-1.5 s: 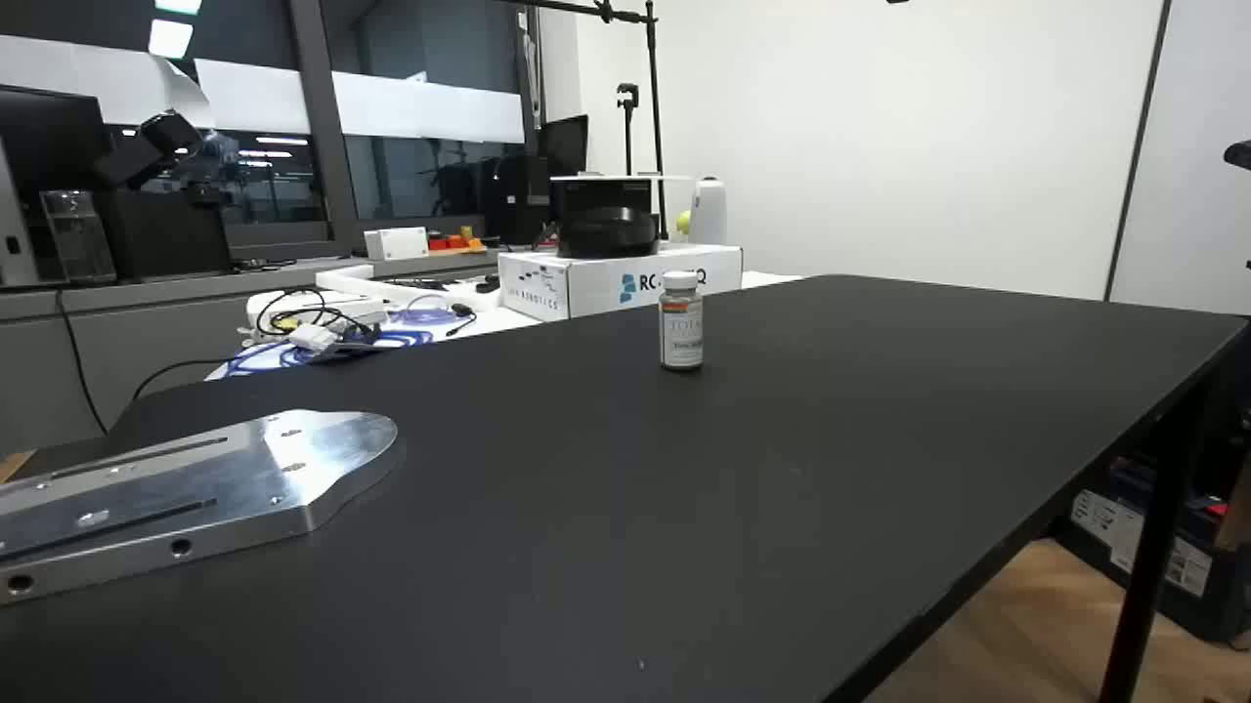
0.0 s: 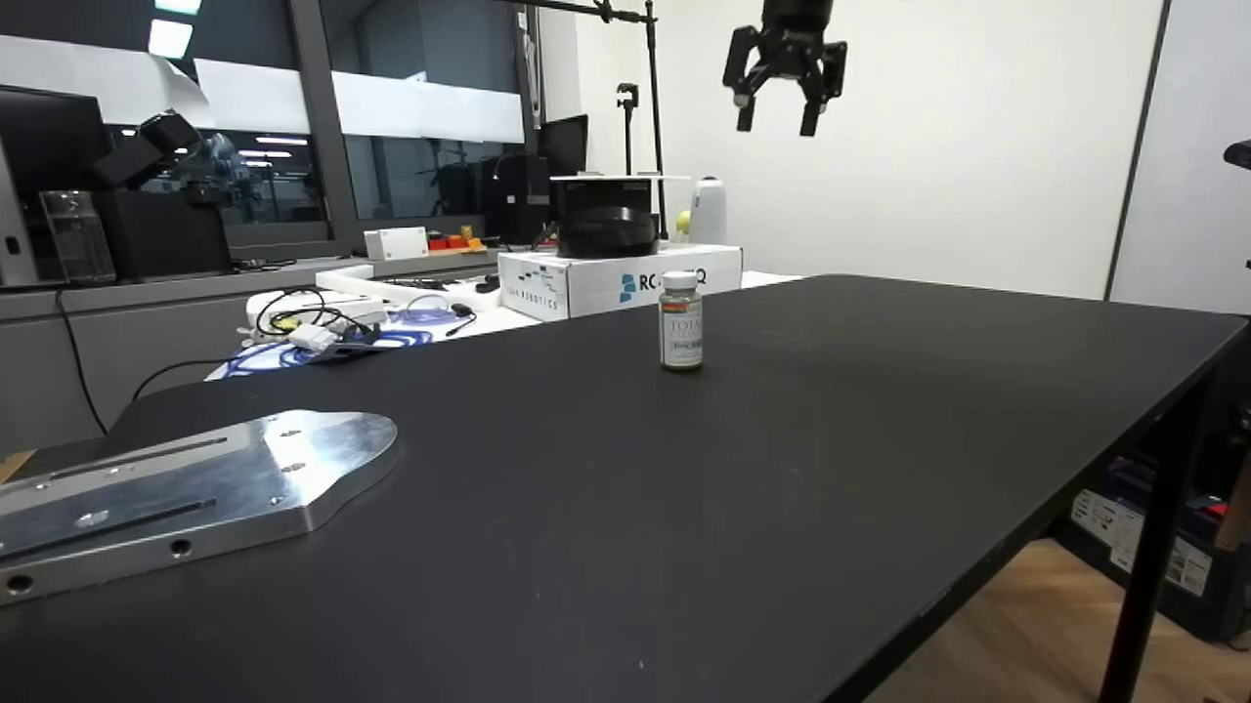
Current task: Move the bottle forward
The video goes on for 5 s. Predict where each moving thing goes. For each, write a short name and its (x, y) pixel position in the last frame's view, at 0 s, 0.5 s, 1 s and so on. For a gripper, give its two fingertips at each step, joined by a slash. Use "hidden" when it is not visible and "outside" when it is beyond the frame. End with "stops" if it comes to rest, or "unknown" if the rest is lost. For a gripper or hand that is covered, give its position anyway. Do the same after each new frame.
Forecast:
small white-capped pill bottle: (680, 322) (680, 322) (680, 322) (680, 322) (680, 322) (682, 323) (692, 315) (732, 275) (812, 206) (929, 199) (956, 259)
gripper: (803, 137)/(746, 132) (718, 202)/(654, 204) (708, 239)/(641, 244) (712, 257)/(644, 262) (715, 270)/(646, 275) (693, 283)/(651, 286) (705, 293)/(674, 294) (714, 236)/(684, 235) (777, 150)/(754, 143) (916, 162)/(909, 156) (951, 225)/(946, 228)

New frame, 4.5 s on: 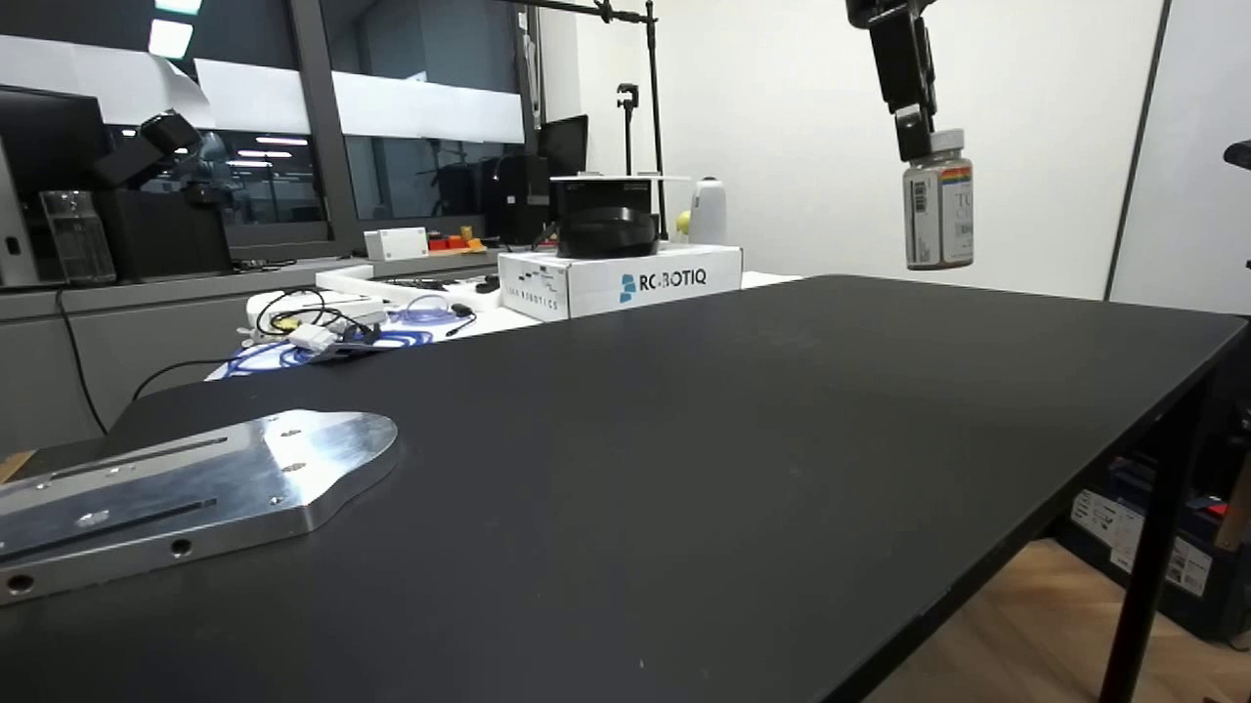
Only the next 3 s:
small white-capped pill bottle: (938, 201) (957, 263) (951, 298) (949, 315) (958, 328) stops
gripper: (922, 165)/(916, 161) (952, 228)/(946, 231) (939, 260)/(928, 265) (943, 276)/(929, 282) (953, 288)/(937, 294) (957, 280)/(933, 290) (944, 198)/(902, 198)

